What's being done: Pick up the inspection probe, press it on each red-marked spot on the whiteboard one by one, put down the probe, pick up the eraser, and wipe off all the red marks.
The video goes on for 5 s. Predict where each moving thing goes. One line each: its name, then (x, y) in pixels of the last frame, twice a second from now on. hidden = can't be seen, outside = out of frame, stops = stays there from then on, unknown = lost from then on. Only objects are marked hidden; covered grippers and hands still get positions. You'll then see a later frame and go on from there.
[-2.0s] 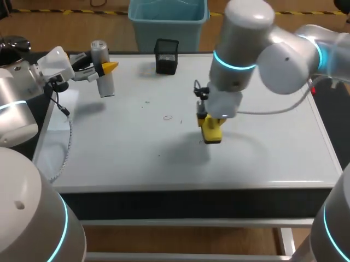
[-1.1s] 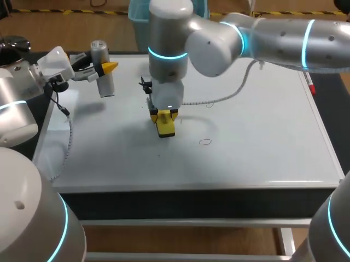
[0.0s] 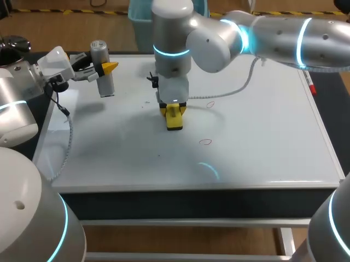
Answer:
silver cylindrical probe: (102, 69) (102, 69) (102, 69) (102, 69) (102, 69) (102, 69) (102, 69) (102, 69) (102, 69) (104, 68) (131, 58)
yellow whiteboard eraser: (173, 116) (184, 110) (196, 92) (201, 88) (210, 78) (230, 67) (252, 66) (261, 72) stops
robot's left gripper: (108, 56) (108, 56) (108, 56) (108, 56) (108, 56) (108, 56) (108, 56) (108, 56) (108, 56) (108, 56) (137, 47)
robot's right gripper: (173, 113) (184, 106) (197, 89) (201, 87) (211, 75) (232, 64) (256, 64) (266, 71) stops

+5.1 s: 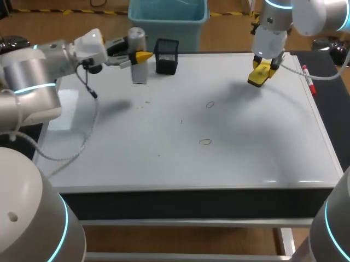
silver cylindrical probe: (138, 56) (170, 59) (193, 68) (205, 73) (210, 77) (212, 79) (212, 80) (211, 80) (197, 77) (179, 73) (158, 73)
robot's left gripper: (144, 45) (178, 48) (203, 58) (213, 63) (218, 66) (220, 68) (220, 70) (218, 71) (214, 64) (190, 62) (159, 61)

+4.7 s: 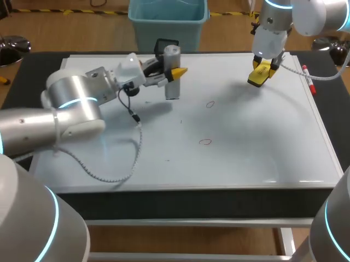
silver cylindrical probe: (172, 72) (149, 73) (135, 74) (133, 73) stops
yellow whiteboard eraser: (261, 74) (261, 74) (257, 76) (246, 82) (236, 88) (224, 98) (214, 102) (211, 102) (212, 103) (221, 100) (230, 97)
robot's left gripper: (178, 61) (149, 61) (138, 62) stops
robot's right gripper: (265, 72) (265, 72) (265, 72) (264, 72) (242, 83) (225, 96) (213, 97) (208, 100) (211, 101) (222, 97) (231, 94)

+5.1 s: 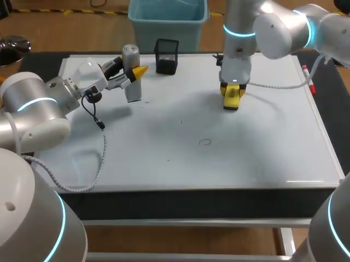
silver cylindrical probe: (132, 73) (132, 73) (132, 73) (135, 74) (152, 79) (169, 83) (191, 94) (206, 108) (207, 113) (208, 115) (204, 113)
yellow whiteboard eraser: (232, 97) (247, 85) (259, 80) (267, 80) stops
robot's left gripper: (136, 61) (136, 61) (136, 61) (136, 61) (136, 61) (169, 69) (205, 82) (213, 98) (215, 104) stops
robot's right gripper: (233, 93) (250, 80) (263, 78) (269, 78) stops

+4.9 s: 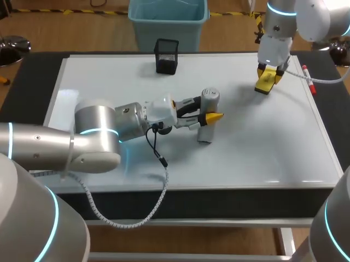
silver cylindrical probe: (208, 115) (188, 105) (169, 95) (150, 86) (140, 81) (137, 78) stops
yellow whiteboard eraser: (267, 80) (267, 80) (267, 80) (267, 80) (267, 80) (267, 80) (263, 85) (246, 111) (229, 136) (215, 144) (207, 147)
robot's left gripper: (216, 105) (208, 97) (177, 85) (153, 74) (143, 68) (140, 65) stops
robot's right gripper: (270, 78) (270, 78) (270, 78) (270, 78) (270, 78) (270, 78) (266, 79) (251, 101) (228, 131) (214, 142) (204, 142)

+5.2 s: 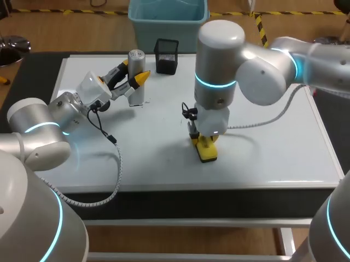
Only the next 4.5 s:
yellow whiteboard eraser: (205, 147) (217, 135) (220, 127) (224, 119) (225, 109) (215, 97) (204, 84) (206, 82) (209, 83) (210, 83)
robot's right gripper: (204, 142) (216, 132) (226, 125) (227, 109) (228, 108) (210, 89) (202, 79) (207, 78) (209, 79) (210, 81)

